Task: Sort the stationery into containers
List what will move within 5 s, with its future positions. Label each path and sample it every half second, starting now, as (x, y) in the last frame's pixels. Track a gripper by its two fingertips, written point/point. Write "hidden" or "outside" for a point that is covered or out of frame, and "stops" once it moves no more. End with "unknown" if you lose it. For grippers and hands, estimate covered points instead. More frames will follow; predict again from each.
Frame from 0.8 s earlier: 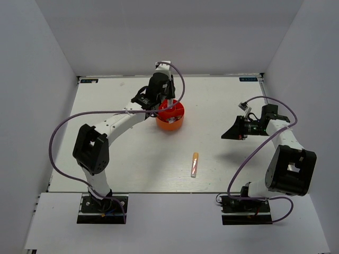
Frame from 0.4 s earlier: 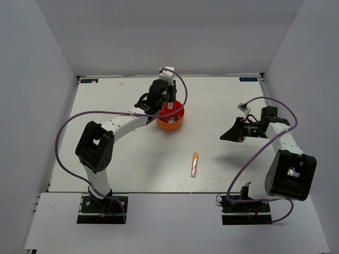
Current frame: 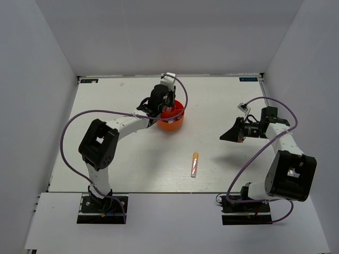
highlighter with yellow-orange cap: (194, 165) (194, 165) (194, 165) (194, 165) (194, 165) (197, 166) (198, 166) (199, 167) (197, 156) (183, 118) (164, 94)
robot's left gripper: (171, 94)/(175, 95) (169, 98)/(173, 99) (165, 96)/(175, 98) (153, 107)/(161, 109) (128, 155)/(140, 156) (124, 156)/(136, 157) (123, 157)/(135, 158) stops
robot's right gripper: (220, 137)/(220, 137) (219, 138)/(221, 137) (218, 138)/(224, 134) (209, 145)/(209, 145) (193, 156)/(205, 151) (195, 157)/(201, 155) (196, 159)/(202, 157) (194, 161)/(197, 160) (192, 150)/(196, 148) (180, 111)/(183, 109) (159, 86)/(162, 84)

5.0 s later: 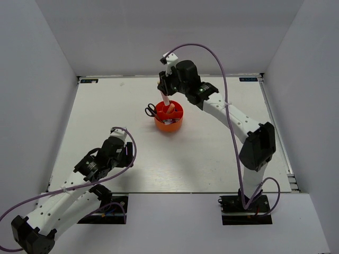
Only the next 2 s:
highlighter with yellow-orange cap: (164, 94) (165, 97) (166, 103) (168, 107) (168, 107)
robot's right gripper: (159, 86)/(162, 84) (163, 87)/(166, 86) (162, 100)/(165, 98) (160, 104)/(167, 98) (175, 99)/(187, 92)

